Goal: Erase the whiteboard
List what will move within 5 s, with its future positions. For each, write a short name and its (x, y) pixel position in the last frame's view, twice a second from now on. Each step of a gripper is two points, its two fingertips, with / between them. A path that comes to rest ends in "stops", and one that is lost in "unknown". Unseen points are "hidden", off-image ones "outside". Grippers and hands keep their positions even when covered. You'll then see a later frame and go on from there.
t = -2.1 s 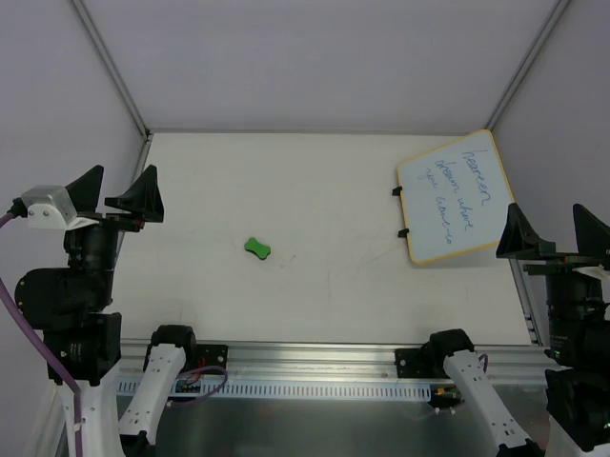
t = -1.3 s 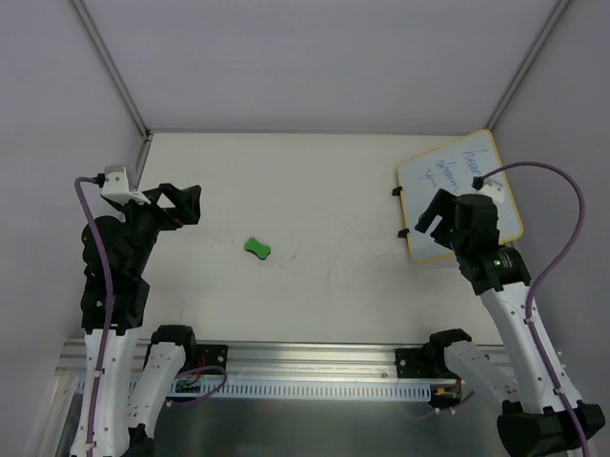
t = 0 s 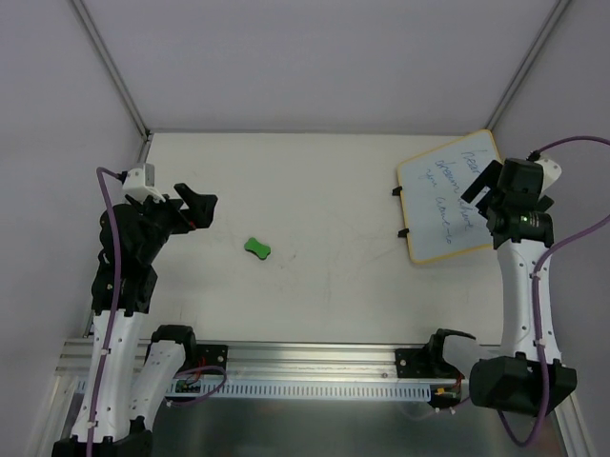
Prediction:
yellow-framed whiteboard: (456, 198) (456, 198) (457, 199) (456, 199) (456, 199) (456, 199) (456, 199) (456, 199) (455, 198) (446, 191) (410, 177)
robot's left gripper: (182, 199)/(214, 195) (185, 199)/(218, 199) (191, 200)/(224, 203) (193, 201)/(227, 205) (195, 200)/(228, 200) (199, 202)/(231, 199) (199, 205)/(231, 203) stops
robot's right gripper: (477, 195)/(509, 218) (497, 198)/(529, 220) (491, 217)/(521, 239) (503, 202)/(534, 224) (422, 206)/(455, 220) (402, 223)/(417, 237) (401, 228)/(410, 239) (403, 230)/(409, 239) (406, 233)/(408, 237) (405, 235)/(406, 235) (377, 227)/(378, 227)

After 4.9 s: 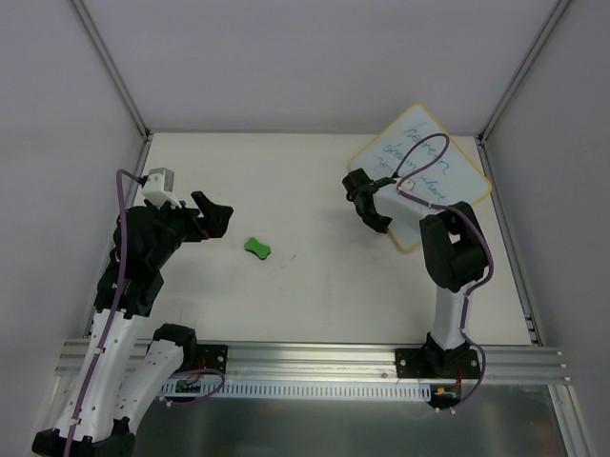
yellow-framed whiteboard: (417, 177) (385, 175) (380, 174) (380, 174) (380, 174) (380, 172) (379, 170) (391, 150) (371, 136) (334, 190) (330, 192)
robot's left gripper: (199, 209)/(231, 207) (198, 210)/(230, 207) (195, 204)/(228, 202) (195, 202)/(229, 199) (197, 202)/(230, 199) (198, 204)/(232, 201) (201, 206)/(234, 203) (202, 208)/(235, 205) (213, 216)/(244, 208) (236, 242)/(264, 224) (240, 249)/(260, 233)
robot's right gripper: (382, 228)/(383, 228) (358, 228)/(362, 229) (350, 196)/(379, 205) (447, 172)/(473, 187) (431, 178)/(445, 185) (432, 173)/(433, 174) (431, 168)/(431, 168) (444, 149)/(445, 150) (419, 142)/(419, 142) (383, 187)/(383, 187) (377, 195)/(378, 195)

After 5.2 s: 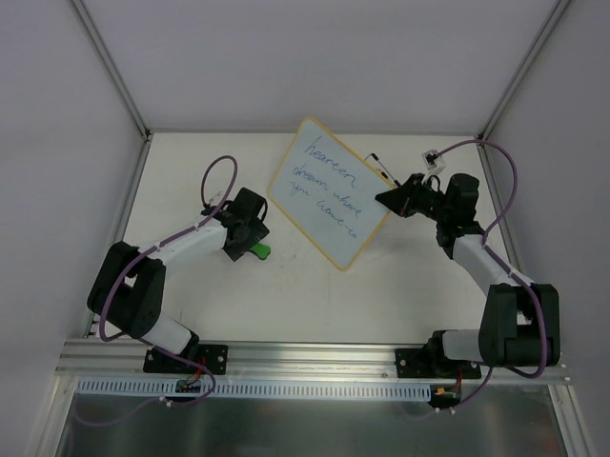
green bone-shaped eraser: (257, 248) (259, 247) (261, 245) (261, 245) (260, 246) (259, 239) (278, 198) (306, 164) (321, 165) (336, 173) (307, 143)
robot's left gripper: (243, 251)/(261, 236) (248, 252)/(260, 241) (249, 249)/(263, 237) (251, 248)/(265, 237) (252, 249)/(262, 241) (252, 247)/(259, 242) (274, 179)/(283, 180) (299, 156)/(306, 160) (323, 163)/(329, 169) (338, 171)/(343, 178) (302, 139)/(308, 144)
robot's right gripper: (377, 196)/(378, 196) (377, 197)/(378, 197) (377, 197)/(378, 197) (377, 198)/(378, 198) (377, 198)/(377, 198) (377, 198)/(377, 198) (376, 199)/(376, 199) (372, 201)/(372, 201) (372, 204)/(372, 204) stops

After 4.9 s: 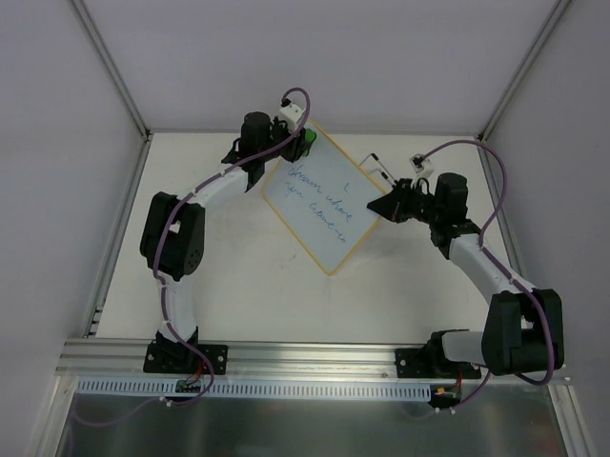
yellow-framed whiteboard: (322, 196) (323, 197) (323, 197) (323, 196) (324, 197) (325, 197) (326, 195) (324, 195) (325, 194) (330, 191) (338, 185)
green bone-shaped eraser: (308, 142) (305, 149) (327, 164) (305, 146) (302, 150) (320, 169) (365, 195) (336, 187) (297, 174) (307, 175) (352, 189)
robot's left gripper: (304, 138)/(310, 143) (303, 145)/(309, 150) (324, 160)/(330, 165) (302, 143)/(308, 147) (300, 145)/(306, 149) (319, 163)/(325, 167) (367, 197)/(373, 203) (331, 181)/(338, 185) (284, 168)/(292, 169) (307, 175)/(314, 176) (359, 190)/(366, 194)

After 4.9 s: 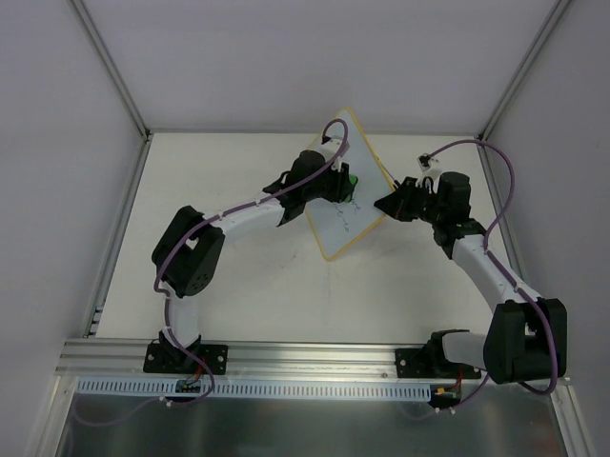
yellow-framed whiteboard: (338, 185) (338, 186) (336, 188) (336, 188) (336, 188) (331, 192) stops
green bone-shaped eraser: (350, 188) (362, 193) (351, 200) (342, 205) (359, 208) (333, 222) (315, 226) (327, 202) (307, 201) (314, 208) (346, 223)
robot's left gripper: (348, 187)/(355, 190) (359, 193)/(366, 195) (346, 201)/(353, 202) (336, 205)/(343, 205) (362, 205)/(370, 206) (334, 222)/(341, 221) (309, 227)/(315, 225) (326, 198)/(333, 196) (307, 199)/(313, 196) (304, 206)/(311, 203) (350, 225)/(358, 225)

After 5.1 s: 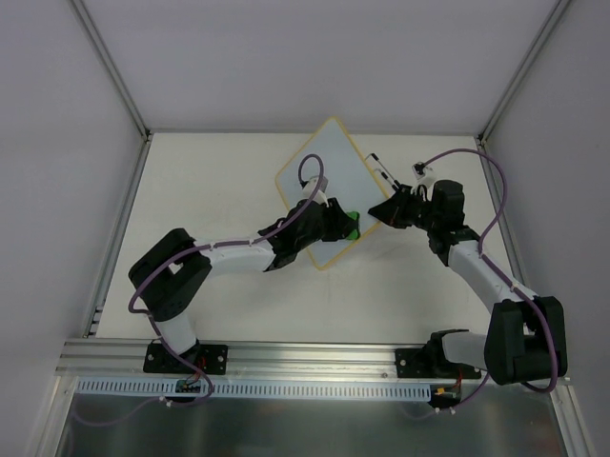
yellow-framed whiteboard: (330, 193) (328, 194) (326, 193) (326, 194) (327, 194) (328, 194) (330, 193) (329, 192) (329, 193) (319, 199) (307, 205)
green bone-shaped eraser: (353, 226) (330, 248) (311, 243) (300, 208) (292, 174) (292, 173) (305, 180) (290, 194) (295, 181) (304, 193) (242, 220)
robot's left gripper: (349, 226)/(356, 226) (326, 246)/(332, 244) (303, 247)/(310, 245) (296, 209)/(303, 206) (288, 167)/(294, 165) (287, 175)/(293, 172) (304, 181)/(311, 178) (286, 197)/(292, 193) (293, 181)/(299, 178) (301, 191)/(307, 189) (238, 216)/(245, 214)
robot's right gripper: (370, 210)/(370, 211) (368, 211)/(369, 211) (365, 211)/(366, 211) (365, 210)/(366, 210) (365, 212)/(366, 212) (365, 213)/(366, 213) (366, 212)/(367, 212) (366, 212)/(367, 212) (366, 212)/(366, 212) (361, 213)/(362, 213) (355, 211)/(356, 211)

